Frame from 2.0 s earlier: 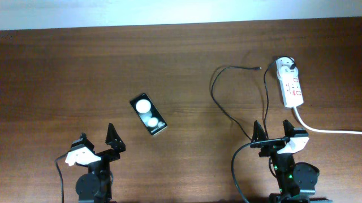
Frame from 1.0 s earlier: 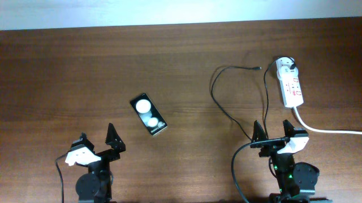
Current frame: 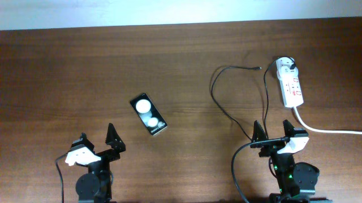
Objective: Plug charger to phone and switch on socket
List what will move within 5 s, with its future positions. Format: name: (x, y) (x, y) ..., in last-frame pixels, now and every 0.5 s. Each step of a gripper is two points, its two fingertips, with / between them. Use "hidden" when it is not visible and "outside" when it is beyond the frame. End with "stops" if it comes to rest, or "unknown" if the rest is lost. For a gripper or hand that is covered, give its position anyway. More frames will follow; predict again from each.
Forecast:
black Galaxy phone: (148, 114) (148, 114) (148, 114) (148, 114) (148, 114) (148, 114) (148, 114) (148, 114) (148, 114) (148, 114) (140, 117)
robot's left gripper: (85, 134)/(110, 125) (89, 131)/(115, 124) (97, 130)/(124, 126) (105, 119)/(132, 107) (132, 117)/(158, 108) (129, 111)/(154, 101) (132, 112)/(156, 102) (137, 116)/(159, 105) (137, 120)/(158, 108) (141, 118)/(156, 109) (138, 114)/(154, 103)

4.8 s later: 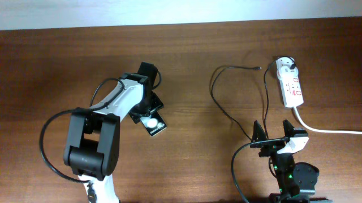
black Galaxy phone: (148, 115) (129, 121) (123, 126) (136, 125) (149, 117) (151, 112) (152, 112) (152, 112) (152, 112) (153, 111) (154, 109)
robot's left gripper: (140, 119)/(155, 109) (125, 118)/(142, 105) (113, 131)/(130, 115) (126, 132)/(142, 116) (144, 122)/(158, 107) (146, 116)/(159, 102) (146, 116)/(159, 101) (146, 116)/(159, 101) (146, 116)/(159, 101) (143, 116)/(160, 95) (115, 125)/(124, 107)
robot's right gripper: (256, 122)/(284, 120) (256, 122)/(284, 120) (256, 122)/(284, 120) (234, 138)/(238, 137) (233, 146)/(238, 140) (202, 126)/(217, 124) (152, 121)/(170, 119) (152, 115)/(158, 115) (155, 115)/(157, 115) (157, 113)/(157, 113) (162, 109)/(162, 109)

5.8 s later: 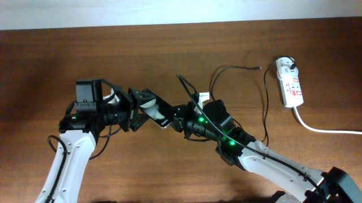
black Galaxy phone: (155, 108) (156, 107) (157, 105) (158, 104) (147, 123) (144, 122) (144, 122) (144, 123) (144, 124) (147, 117) (155, 102)
black charger cable: (248, 100) (248, 100) (248, 100) (248, 100) (248, 100) (248, 100) (248, 100) (256, 114) (261, 118) (260, 121) (256, 127)
robot's left gripper: (150, 114)/(154, 97) (150, 105)/(151, 98) (154, 102)/(154, 97) (155, 100)/(155, 100) (145, 120)/(145, 120) (141, 118)/(141, 118) (141, 119)/(141, 118) (141, 120)/(141, 120) (141, 121)/(141, 121) (141, 125)/(141, 125) (155, 91)/(155, 91)
robot's right gripper: (161, 111)/(161, 111) (161, 110)/(161, 111) (162, 108)/(162, 108) (164, 104)/(163, 113) (198, 106)/(221, 118) (232, 58)/(246, 70) (238, 64)/(242, 71) (220, 95)/(221, 95) (217, 95)/(225, 96) (222, 98)/(223, 98) (224, 111)/(224, 111)

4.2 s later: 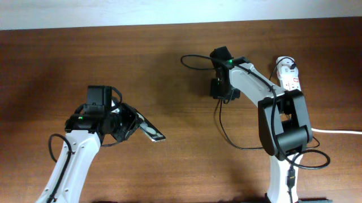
black Galaxy phone: (144, 124) (149, 112) (163, 92) (171, 84) (172, 86) (172, 87) (170, 87) stops
black charger cable: (260, 118) (260, 123) (249, 130) (239, 131) stops
robot's left gripper: (141, 121)/(141, 121) (143, 123)/(143, 122) (166, 81)/(166, 81) (170, 81)/(170, 81) (171, 82)/(171, 82) (171, 83)/(171, 83) (169, 83)/(169, 83) (168, 84)/(168, 84) stops
robot's right gripper: (219, 96)/(226, 97) (221, 108)/(221, 108) (210, 129)/(210, 129) (187, 132)/(187, 132) (186, 131)/(186, 131) (186, 132)/(186, 132) (186, 133)/(186, 133) (185, 131)/(185, 131) stops

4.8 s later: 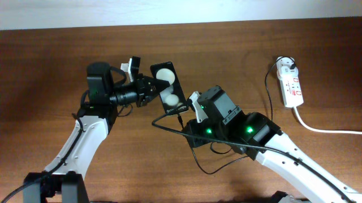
black Galaxy phone: (169, 89) (169, 90) (169, 92) (170, 92) (170, 92) (172, 93) (177, 101) (189, 103) (202, 98) (203, 108) (200, 108)
black charger cable: (237, 130) (237, 130) (236, 130) (235, 130) (235, 130) (236, 131) (238, 136) (243, 141) (245, 140) (244, 143) (244, 143)
robot's left gripper: (168, 85)/(168, 85) (167, 86)/(167, 86) (168, 87)/(168, 87) (168, 87)/(168, 87) (169, 88)/(169, 88) (175, 91)/(175, 91) (177, 93)/(177, 93) (193, 112)/(193, 112) (205, 98)/(206, 97) (204, 104)/(204, 104) (197, 104)/(207, 100)
robot's right gripper: (183, 132)/(184, 132) (182, 132)/(182, 132) (183, 134)/(183, 134) (181, 132)/(182, 132) (182, 132)/(188, 129) (181, 130)/(182, 129) (176, 134)/(186, 131) (209, 155)/(231, 136) (213, 158)/(237, 141) (217, 164)/(242, 148) (217, 164)/(242, 148)

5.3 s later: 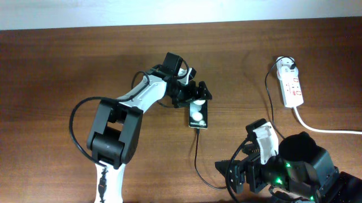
robot's left gripper: (192, 104)/(210, 97) (174, 99)/(193, 89) (71, 126)/(104, 112) outside/(99, 195) outside outside (78, 134)/(104, 123) (96, 130)/(125, 128) stops
robot's right gripper: (217, 164)/(242, 148) (217, 164)/(242, 148) (216, 164)/(241, 148) (193, 128)/(213, 122) (241, 113)/(242, 113) (282, 89)/(282, 89) (294, 101)/(294, 101) (300, 107)/(300, 107) (315, 86)/(315, 86) (303, 74)/(303, 74) (296, 78)/(296, 78)

